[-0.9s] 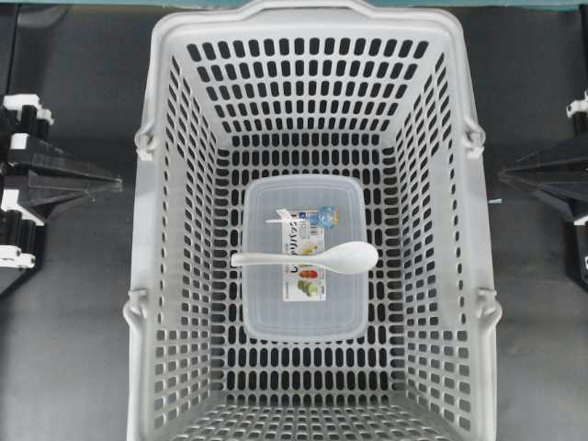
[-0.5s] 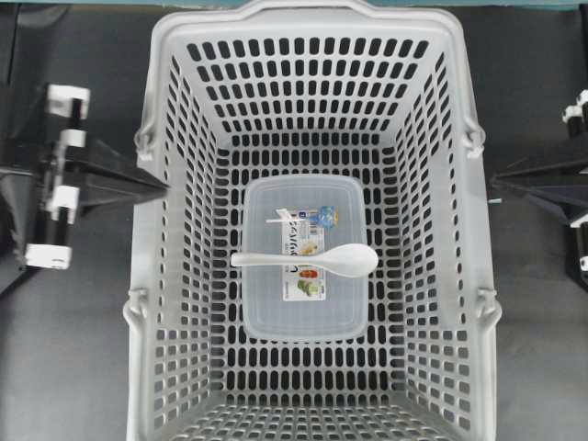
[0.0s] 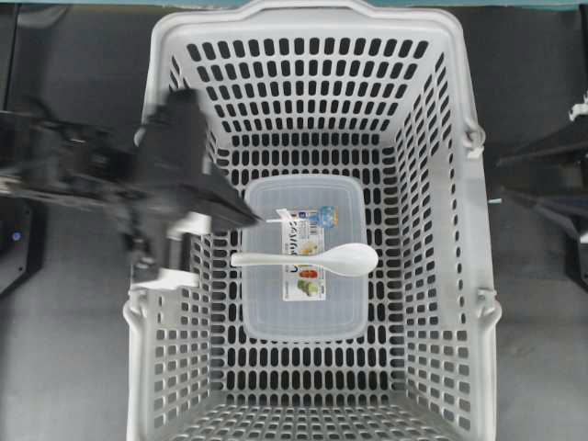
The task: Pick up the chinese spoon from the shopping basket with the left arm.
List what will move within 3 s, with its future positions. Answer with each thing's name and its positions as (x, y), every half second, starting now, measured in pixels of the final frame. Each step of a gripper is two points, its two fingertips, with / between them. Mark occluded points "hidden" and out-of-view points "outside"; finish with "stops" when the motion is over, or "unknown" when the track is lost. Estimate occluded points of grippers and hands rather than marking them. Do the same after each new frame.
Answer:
white chinese spoon: (306, 259) (306, 259) (306, 259) (306, 259) (314, 258) (315, 246) (317, 243)
robot's left gripper: (253, 217)/(253, 224) (295, 235)/(293, 254) (304, 234)/(298, 296) (306, 249)/(303, 286) (314, 251)/(313, 266) (314, 232)/(315, 250) (315, 233)/(316, 251)
robot's right gripper: (509, 199)/(506, 151) (510, 212)/(506, 138) stops

